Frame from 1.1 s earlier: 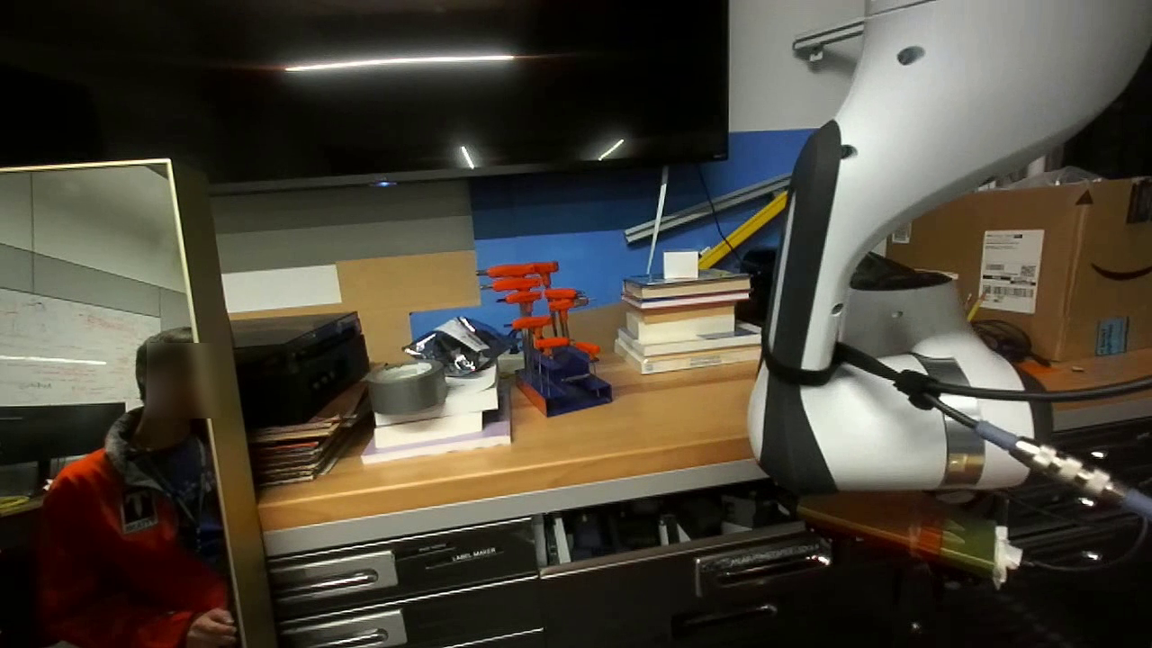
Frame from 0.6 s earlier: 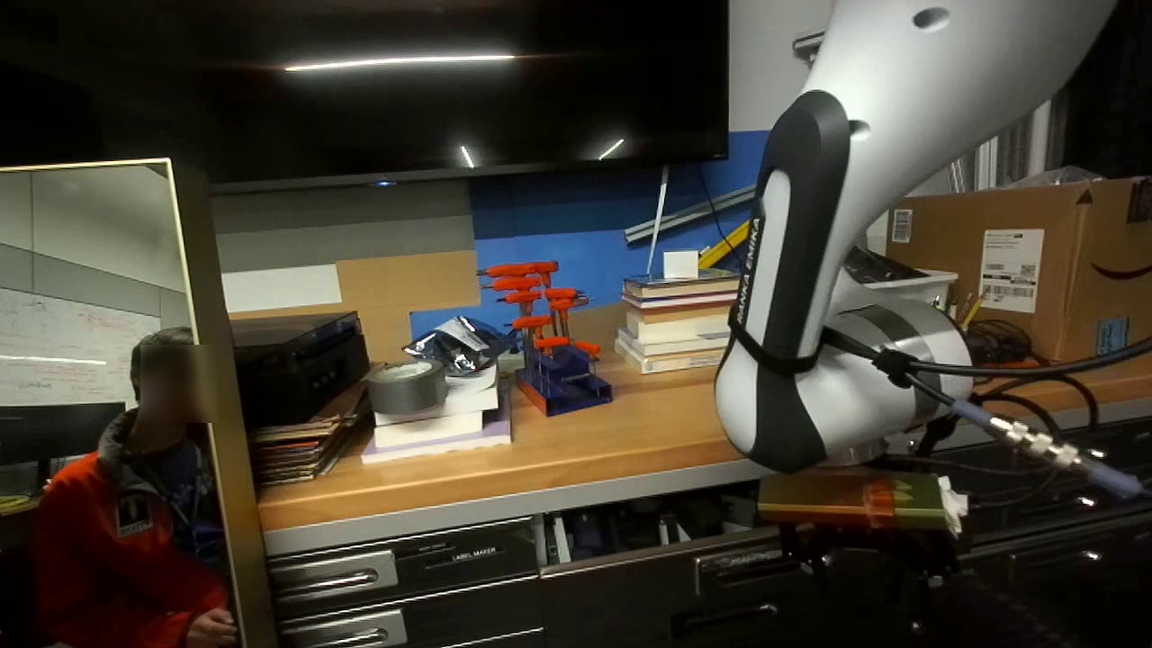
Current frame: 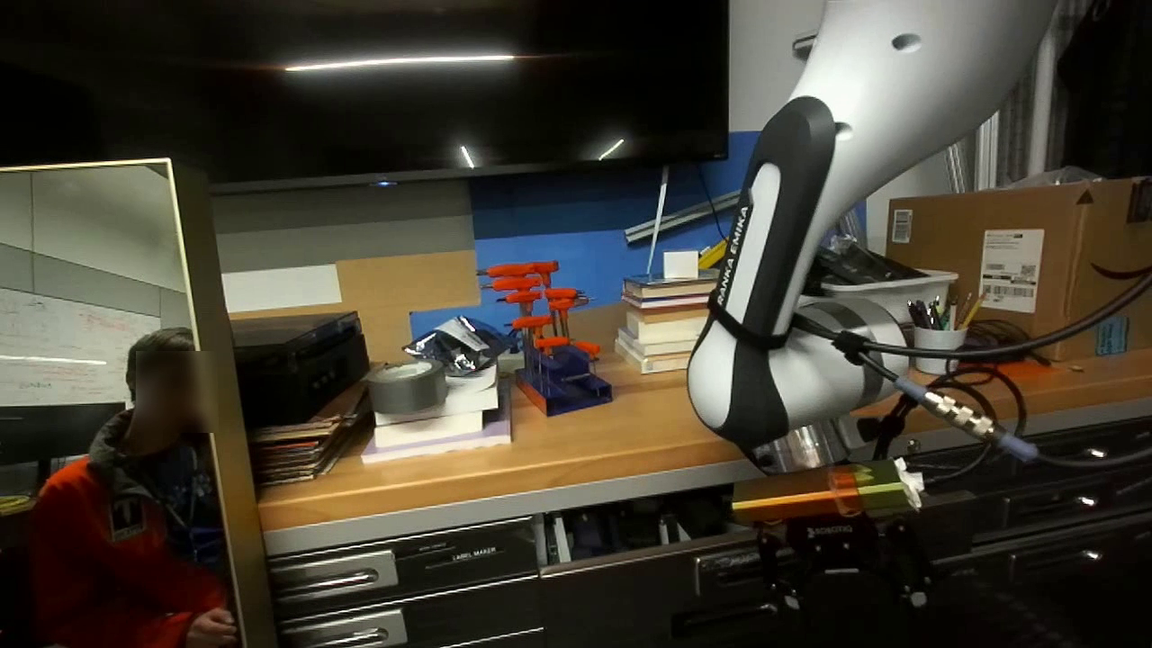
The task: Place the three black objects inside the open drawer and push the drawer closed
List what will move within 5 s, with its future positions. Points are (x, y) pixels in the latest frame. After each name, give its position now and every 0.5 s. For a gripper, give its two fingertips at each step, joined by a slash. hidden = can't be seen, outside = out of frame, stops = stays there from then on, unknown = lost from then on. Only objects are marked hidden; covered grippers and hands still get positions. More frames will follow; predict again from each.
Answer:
black metal drawer: (756, 551) (755, 550) (745, 540) (732, 522) stops
gripper: (913, 625)/(818, 627) outside outside/(746, 618) (769, 613)/(712, 568) (721, 600)/(675, 550) (812, 622)/(751, 577) (973, 607)/(876, 586) (981, 510)/(886, 515) (982, 411)/(899, 426) (1078, 315)/(1015, 321) outside

